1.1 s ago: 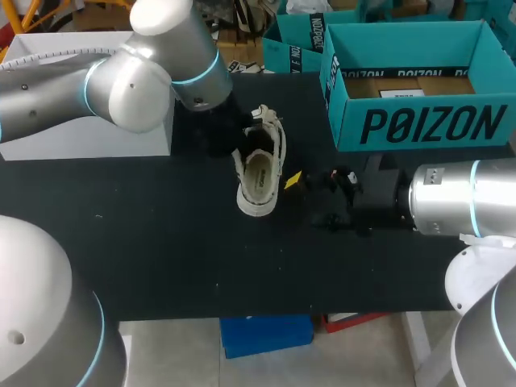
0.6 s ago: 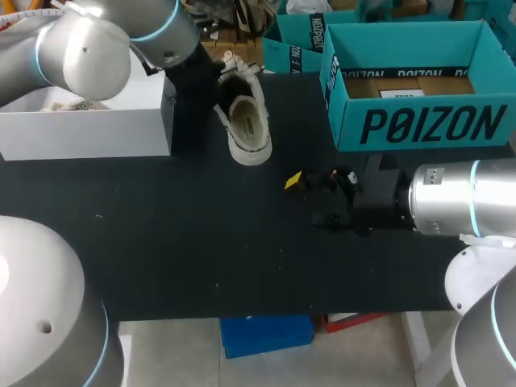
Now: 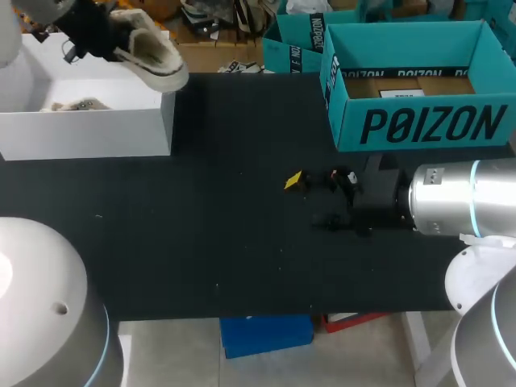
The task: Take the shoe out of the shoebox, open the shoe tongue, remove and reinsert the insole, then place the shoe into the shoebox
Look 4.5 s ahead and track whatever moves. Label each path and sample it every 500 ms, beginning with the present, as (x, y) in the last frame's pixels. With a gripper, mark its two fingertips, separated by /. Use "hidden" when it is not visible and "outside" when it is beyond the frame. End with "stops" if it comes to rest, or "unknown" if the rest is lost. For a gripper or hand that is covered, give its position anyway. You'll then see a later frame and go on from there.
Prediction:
cream and black sneaker: (145, 50) (87, 46) (81, 43) (83, 42) (74, 37) (69, 38) (73, 51) (79, 68) (85, 85) (91, 90)
robot's left gripper: (119, 55)/(118, 57) (65, 55)/(65, 56) (66, 52)/(65, 54) (67, 51)/(66, 52) (66, 49)/(65, 51) (60, 42)/(60, 44) (72, 61)/(72, 63) (79, 76)/(79, 77) (84, 89)/(84, 90) (90, 92)/(89, 93)

